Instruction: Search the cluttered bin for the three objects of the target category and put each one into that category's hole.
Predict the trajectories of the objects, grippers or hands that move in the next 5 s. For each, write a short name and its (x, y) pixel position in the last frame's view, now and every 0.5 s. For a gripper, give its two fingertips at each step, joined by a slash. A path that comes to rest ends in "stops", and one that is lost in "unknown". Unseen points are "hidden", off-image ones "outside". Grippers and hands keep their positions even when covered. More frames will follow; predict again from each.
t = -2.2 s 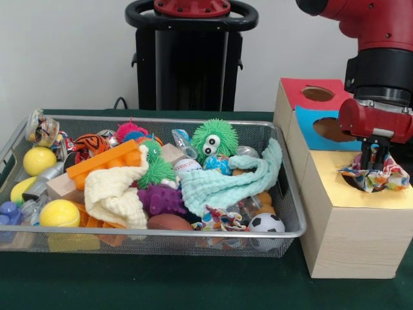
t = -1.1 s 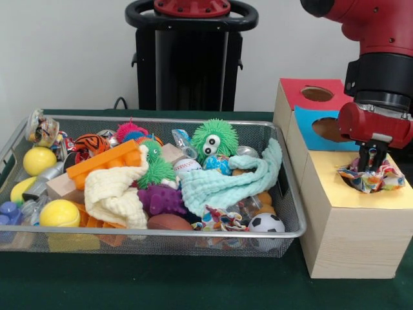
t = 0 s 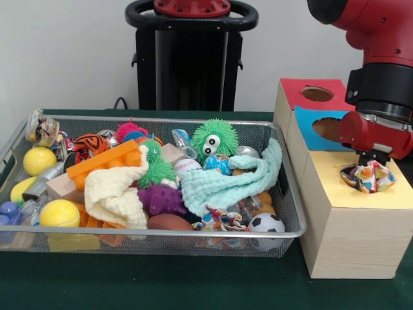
gripper: (360, 197)/(360, 197) (360, 198)/(360, 198) (361, 201)/(355, 200) (364, 202)/(349, 199) (363, 202)/(348, 199) (354, 202)/(354, 202) (354, 201)/(354, 201) (358, 203)/(345, 200) (357, 203)/(344, 200) (353, 203)/(338, 201) (354, 202)/(339, 200)

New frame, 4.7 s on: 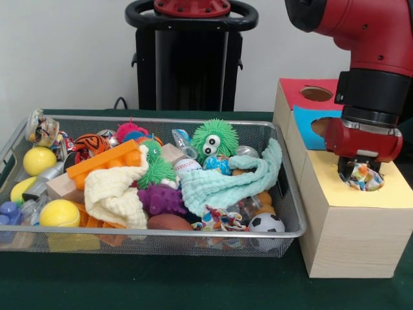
crumpled colorful paper: (363, 178) (365, 181) (370, 190) hidden hidden hidden hidden hidden hidden hidden hidden
gripper: (353, 202)/(338, 200) (354, 202)/(340, 200) (350, 200)/(350, 200) (349, 199)/(349, 199) (348, 199)/(348, 199) (347, 199)/(344, 198) (347, 198)/(345, 198) (347, 198)/(347, 198) (347, 197)/(347, 197) (345, 178)/(345, 178) (346, 158)/(346, 158)

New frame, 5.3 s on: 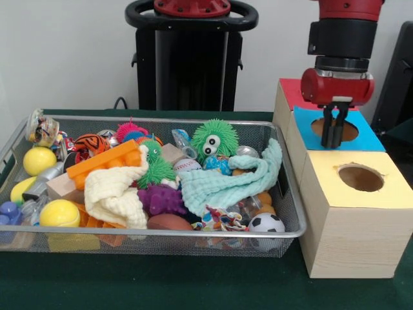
gripper: (326, 146)/(326, 146) (316, 141)/(316, 141) (309, 143)/(309, 143) (297, 145)/(297, 145) (251, 142)/(251, 142) (219, 136)/(219, 136) (216, 135)/(216, 135) (224, 136)/(224, 136) (213, 138)/(213, 138) (204, 138)/(204, 138) (207, 140)/(207, 140)

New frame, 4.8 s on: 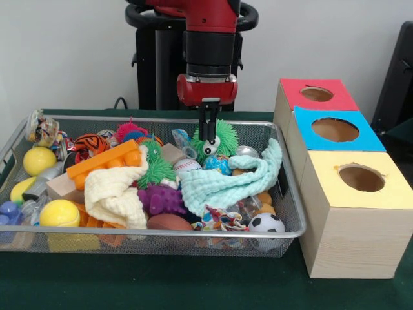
gripper: (205, 139)/(205, 139) (218, 144)/(218, 144) (220, 145)/(220, 145) (220, 147)/(220, 147) (217, 146)/(217, 146) (201, 143)/(201, 143) (192, 144)/(192, 144) (165, 148)/(165, 148) (131, 151)/(131, 151) (119, 154)/(119, 154) (127, 156)/(127, 156)

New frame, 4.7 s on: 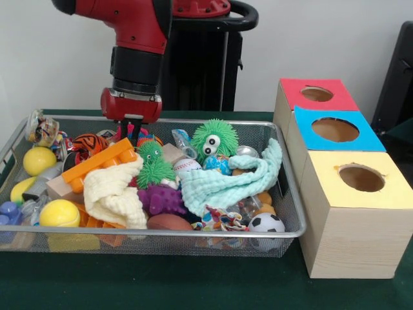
multicolored spiky caterpillar toy: (139, 142) (140, 143) (143, 142) (146, 141) (152, 137) (165, 130) (168, 129) stops
crushed plastic bottle with blue label: (185, 144) (185, 144) (188, 143) (190, 142) (191, 142) (195, 143) (200, 143) (202, 143) stops
green puffer ball with eyes: (215, 141) (215, 141) (215, 141) (216, 141) (216, 141) (217, 142) (222, 143) (226, 143) stops
gripper: (125, 156)/(125, 156) (128, 156)/(128, 156) (134, 154)/(134, 154) (146, 147)/(146, 147) (158, 137)/(158, 137) (181, 132)/(181, 132) (190, 137)/(190, 137) (201, 136)/(201, 136) (216, 114)/(216, 114) (227, 104)/(227, 104) (248, 111)/(248, 111)

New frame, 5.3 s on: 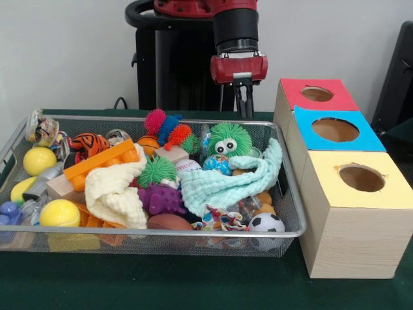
mint green cloth: (232, 181) (232, 181) (232, 181) (233, 186) (244, 191) (249, 196) (249, 200) (249, 200) (249, 200) (248, 198) (247, 197)
gripper: (245, 116)/(245, 116) (234, 127)/(234, 127) (233, 153)/(233, 153) (224, 184)/(224, 184) (237, 206)/(237, 206) (251, 204)/(251, 204) (241, 194)/(241, 194) (228, 189)/(228, 189) (210, 194)/(210, 194) (201, 200)/(201, 200) (191, 202)/(191, 202)

